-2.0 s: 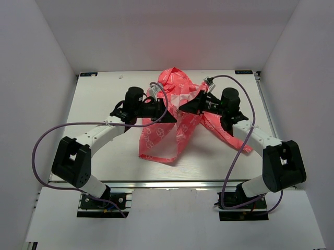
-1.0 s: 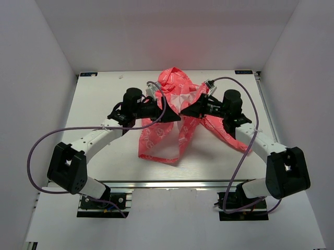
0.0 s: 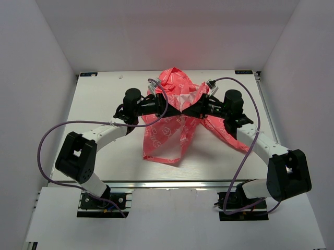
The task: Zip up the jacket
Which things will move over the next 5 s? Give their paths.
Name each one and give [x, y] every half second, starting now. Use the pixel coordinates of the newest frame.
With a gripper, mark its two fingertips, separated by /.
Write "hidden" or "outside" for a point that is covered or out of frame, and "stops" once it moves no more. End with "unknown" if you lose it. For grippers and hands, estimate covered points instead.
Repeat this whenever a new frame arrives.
robot's right gripper: [182, 111]/[182, 111] [182, 111]/[182, 111] [181, 110]/[181, 110] [181, 110]/[181, 110] [181, 110]/[181, 110] [181, 111]/[181, 111] [180, 111]/[180, 111] [179, 112]/[186, 113] [186, 123]/[194, 122] [177, 128]/[184, 127] [176, 124]/[180, 124]

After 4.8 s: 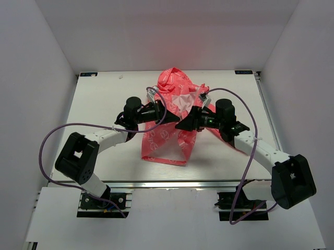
robot's left gripper: [180, 119]/[180, 119] [180, 118]/[180, 118] [181, 119]/[181, 119] [180, 119]/[180, 119] [180, 121]/[180, 121] [177, 127]/[177, 127] [175, 130]/[175, 130] stops
robot's right gripper: [175, 126]/[181, 126] [176, 124]/[179, 124] [178, 122]/[179, 122] [179, 123]/[179, 123] [182, 122]/[182, 122] [181, 117]/[181, 117] [179, 117]/[179, 117] [179, 120]/[179, 120] [178, 123]/[178, 123] [179, 125]/[179, 125] [181, 121]/[181, 121]

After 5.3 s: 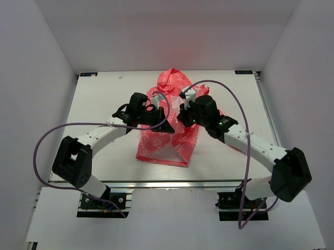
robot's left gripper: [174, 132]/[174, 132] [168, 142]/[168, 142] [161, 154]/[161, 154] [153, 156]/[166, 154] [142, 120]/[157, 116] [152, 114]/[153, 114] [141, 110]/[150, 108] [135, 115]/[149, 111] [141, 151]/[154, 148] [138, 146]/[138, 146] [129, 144]/[129, 144]
robot's right gripper: [178, 116]/[178, 116] [176, 111]/[176, 111] [186, 79]/[186, 79] [178, 77]/[190, 74] [198, 97]/[211, 97] [205, 124]/[206, 124] [215, 122]/[219, 122] [195, 118]/[210, 115] [179, 152]/[192, 145] [203, 151]/[203, 151] [204, 156]/[211, 156]

